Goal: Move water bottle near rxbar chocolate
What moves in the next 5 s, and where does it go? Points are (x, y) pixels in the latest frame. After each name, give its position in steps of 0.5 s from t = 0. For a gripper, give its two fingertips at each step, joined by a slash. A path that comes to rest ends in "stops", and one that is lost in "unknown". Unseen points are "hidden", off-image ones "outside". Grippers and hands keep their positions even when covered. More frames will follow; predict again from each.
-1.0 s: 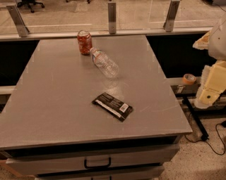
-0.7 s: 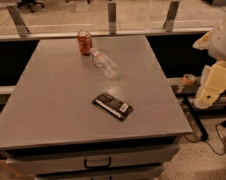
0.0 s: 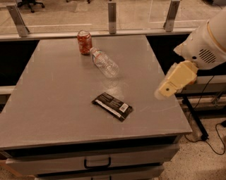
clear plastic water bottle: (105, 63) (105, 63) (105, 63) (105, 63) (105, 63) (105, 63) (105, 63) (103, 63) (108, 63) (119, 68) (125, 77)
robot gripper: (158, 96)/(175, 50) (139, 84)/(159, 43) (120, 71)/(143, 37) (103, 63)/(128, 33) (91, 63)/(114, 36) (89, 68)/(111, 43) (90, 71)/(108, 50) (96, 70)/(107, 56) (105, 69)/(113, 58) (116, 75)/(123, 63) (122, 84)/(130, 72)

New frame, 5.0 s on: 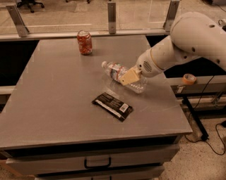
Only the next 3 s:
clear plastic water bottle: (125, 77) (126, 83) (123, 87) (122, 88) (129, 83) (128, 84) (128, 85)
robot gripper: (122, 84)/(130, 72) (123, 90)/(131, 78) (120, 95)/(129, 81) (115, 98)/(128, 79) (109, 101)/(136, 67) (110, 98)/(137, 65) (114, 92)/(141, 61)

